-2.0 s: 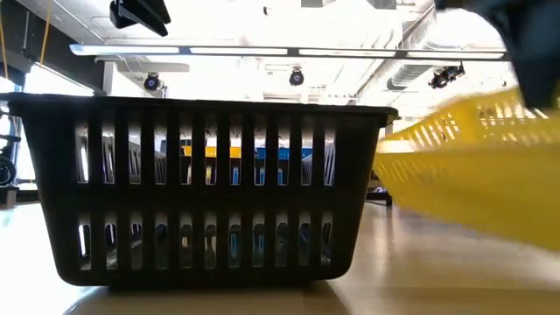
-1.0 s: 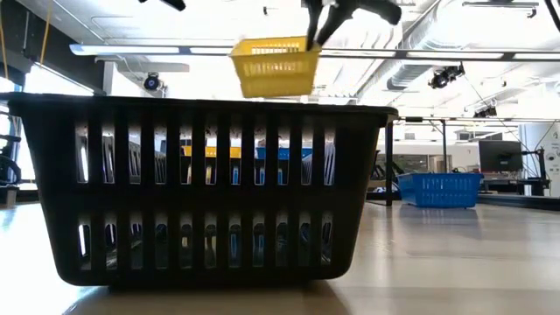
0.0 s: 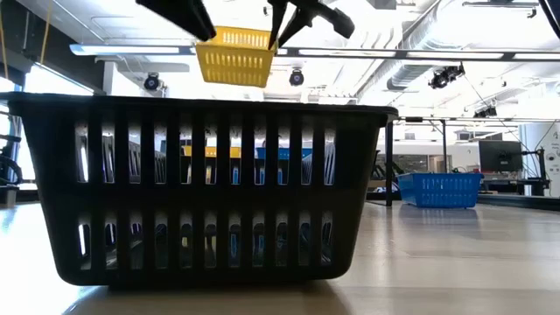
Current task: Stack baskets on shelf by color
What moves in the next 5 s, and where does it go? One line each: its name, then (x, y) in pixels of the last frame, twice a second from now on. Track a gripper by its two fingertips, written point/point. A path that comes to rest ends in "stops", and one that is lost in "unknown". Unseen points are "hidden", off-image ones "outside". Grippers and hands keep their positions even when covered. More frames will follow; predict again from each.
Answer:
yellow plastic basket: (236, 56) (232, 56) (227, 56) (227, 66) (231, 83) (235, 100) (224, 115) (219, 131) (215, 145) (214, 150) (214, 154)
robot's left gripper: (214, 36)/(209, 39) (211, 48)/(206, 52) (208, 50)/(208, 51) (205, 63)/(205, 63) (213, 68)/(212, 68) (222, 92)/(222, 92) (210, 107)/(210, 107) (208, 121)/(208, 121) (207, 126)/(206, 126) (205, 129)/(202, 130) (193, 110)/(189, 108)
robot's right gripper: (271, 49)/(271, 49) (259, 36)/(259, 36) (259, 35)/(260, 36) (263, 27)/(277, 36) outside outside outside outside outside outside outside

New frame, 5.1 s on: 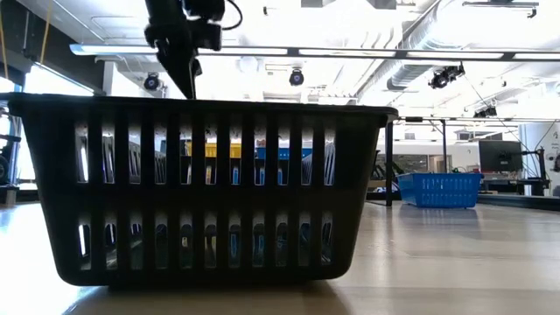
blue plastic basket: (268, 201) (268, 201) (268, 201) (268, 201) (268, 201) (264, 152) (257, 69) (268, 62) (284, 90) (285, 119) (284, 141)
robot's left gripper: (193, 104)/(190, 100) (185, 67)/(181, 57) (164, 33)/(156, 19) (157, 21)/(146, 4) (156, 20)/(145, 3) (156, 20)/(145, 3) (159, 23)/(149, 9) (159, 25)/(150, 11) (161, 29)/(154, 17) stops
robot's right gripper: outside outside/(294, 8) (275, 45)/(281, 61) (267, 111)/(274, 121) (271, 176)/(277, 178) (282, 153)/(282, 153) (270, 54)/(270, 54) (278, 54)/(278, 54) (294, 88)/(294, 88) (295, 113)/(295, 113) (294, 126)/(294, 126)

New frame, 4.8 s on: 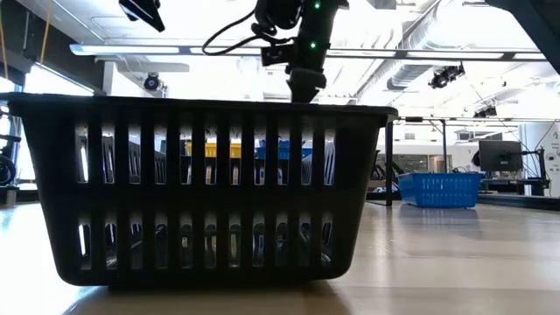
blue plastic basket: (284, 137) (284, 146) (284, 151) stops
robot's left gripper: (162, 31)/(157, 20) (162, 31)/(157, 20) (161, 31)/(158, 19) (135, 48)/(138, 38) (120, 61)/(133, 58) (103, 103)/(118, 103) (97, 146)/(115, 145) (95, 166)/(114, 164) (101, 182)/(119, 180) (106, 178)/(107, 178) (120, 139)/(120, 139)
robot's right gripper: (293, 120)/(293, 120) (295, 128)/(295, 128) (293, 128)/(293, 126) (293, 101)/(295, 100) (298, 87)/(299, 86) (299, 87)/(300, 86) (297, 86)/(298, 85) (297, 86)/(298, 85) (296, 86)/(298, 85) (294, 84)/(295, 83) (290, 79)/(291, 78)

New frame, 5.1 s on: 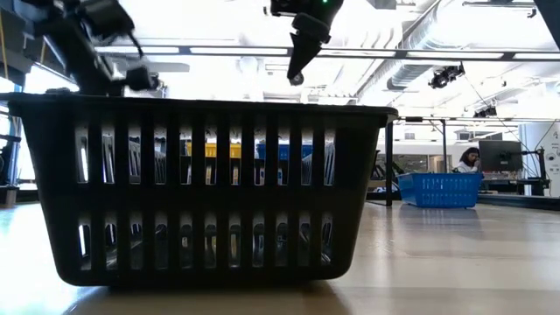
black plastic basket: (140, 144) (156, 43) (173, 31) (203, 48) (225, 54) (241, 56) (247, 55) (254, 60) (262, 65) (271, 70) (289, 78)
robot's left gripper: (122, 123)/(122, 123) (137, 45)/(137, 45) (158, 33)/(158, 33) (186, 47)/(186, 47) (211, 58)/(211, 58) (223, 59)/(223, 59) (230, 52)/(230, 52) (231, 52)/(231, 52) (226, 59)/(232, 52) (227, 57)/(236, 44) (223, 54)/(231, 43)
robot's right gripper: (289, 78)/(290, 77) (283, 69)/(284, 69) (259, 33)/(260, 36) outside outside (239, 24)/(242, 28) (247, 47)/(250, 48) (248, 59)/(249, 59) (248, 54)/(248, 54) (263, 58)/(263, 59) (303, 70)/(303, 70)

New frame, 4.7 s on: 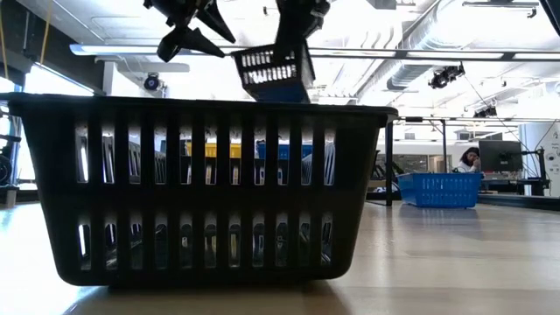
black plastic basket: (274, 72) (299, 82) (325, 90) (343, 92) (346, 108) (345, 132) (345, 142) (345, 149) hidden hidden hidden
robot's right gripper: (275, 62)/(275, 62) (312, 71)/(312, 71) (329, 83)/(329, 83) (352, 78)/(352, 78) (353, 102)/(353, 102) (351, 125)/(351, 125) (352, 136)/(352, 136) (351, 138)/(351, 138) (350, 130)/(348, 129) (366, 109)/(366, 110) (406, 95)/(408, 96)

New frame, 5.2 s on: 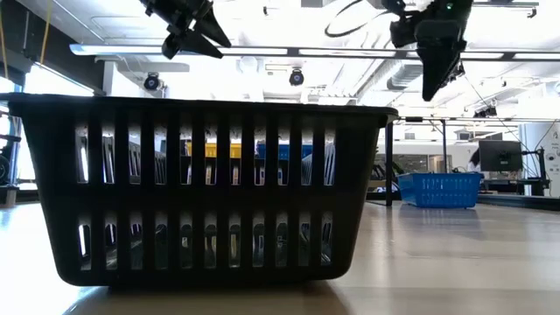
blue plastic basket: (440, 190) (440, 190) (440, 190) (440, 190) (440, 177) (444, 144) (426, 91) (360, 72) (303, 95) (289, 123) (287, 140)
robot's right gripper: (424, 99)/(426, 100) (440, 142)/(438, 142) (446, 166)/(443, 164) (444, 175)/(441, 173) (446, 186)/(446, 185) (431, 140)/(431, 140) (420, 84)/(420, 84) (347, 58)/(347, 58) (301, 96)/(301, 96) (290, 121)/(290, 121) (294, 125)/(294, 125)

